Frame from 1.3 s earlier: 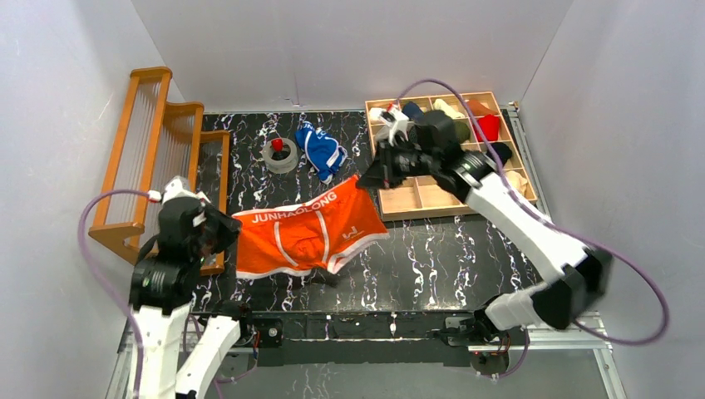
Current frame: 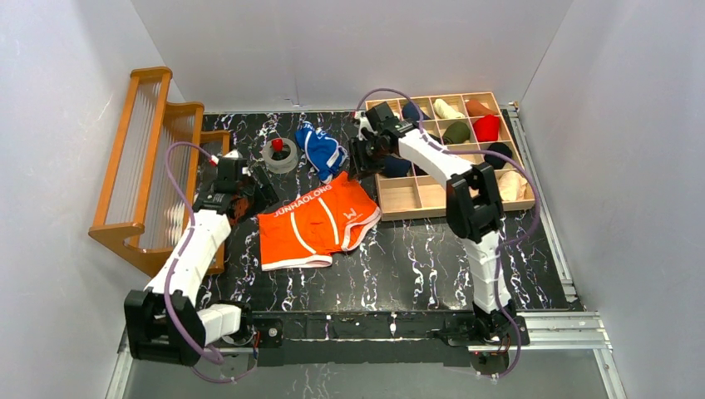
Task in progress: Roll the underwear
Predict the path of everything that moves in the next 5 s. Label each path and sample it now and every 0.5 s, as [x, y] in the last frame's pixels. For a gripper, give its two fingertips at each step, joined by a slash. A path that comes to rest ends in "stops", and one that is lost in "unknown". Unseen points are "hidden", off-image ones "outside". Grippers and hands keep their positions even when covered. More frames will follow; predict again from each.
orange underwear with white trim: [316, 225] [316, 225] [316, 229] [317, 238] [321, 243] [326, 245] stops
robot's left gripper: [257, 210]/[278, 199] [278, 235]/[295, 223] [258, 250]/[277, 237] [253, 240]/[274, 228] [268, 229]/[288, 217] [258, 236]/[279, 223] [249, 259]/[267, 242] [251, 272]/[266, 254] [251, 272]/[264, 257] [258, 268]/[262, 263] [259, 266]/[266, 258]
robot's right gripper: [347, 179]/[357, 178] [346, 213]/[354, 212] [351, 229]/[359, 228] [356, 252]/[366, 251] [340, 249]/[346, 248] [348, 265]/[354, 263] [308, 207]/[319, 207] [279, 211]/[284, 210] [274, 218]/[278, 218] [273, 215]/[280, 212] [270, 206]/[294, 199]

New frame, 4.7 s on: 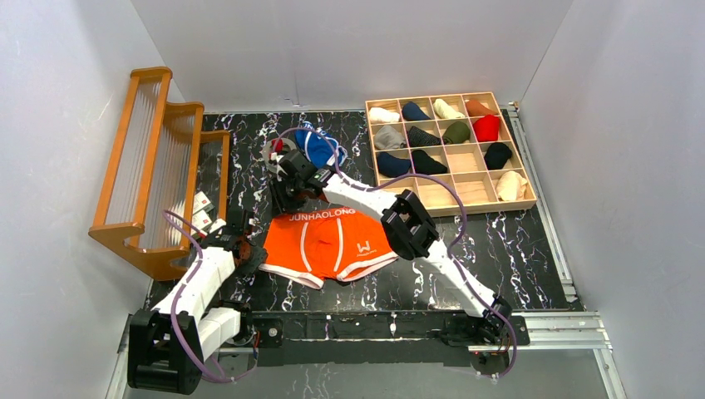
robot's left gripper: [259, 268]/[263, 263] [257, 267]/[267, 257] [251, 262]/[262, 252] [256, 265]/[262, 259] [261, 264]/[261, 264] [262, 262]/[262, 262] [263, 264]/[263, 264] [263, 263]/[263, 263] [257, 245]/[257, 245] [250, 225]/[250, 225] [291, 218]/[291, 218]
robot's right gripper: [272, 215]/[280, 212] [270, 202]/[294, 195] [273, 194]/[297, 191] [276, 188]/[289, 188] [270, 209]/[281, 208] [267, 213]/[277, 212] [268, 215]/[278, 212] [275, 213]/[276, 212] [275, 207]/[276, 207] [271, 176]/[272, 176] [308, 190]/[309, 190]

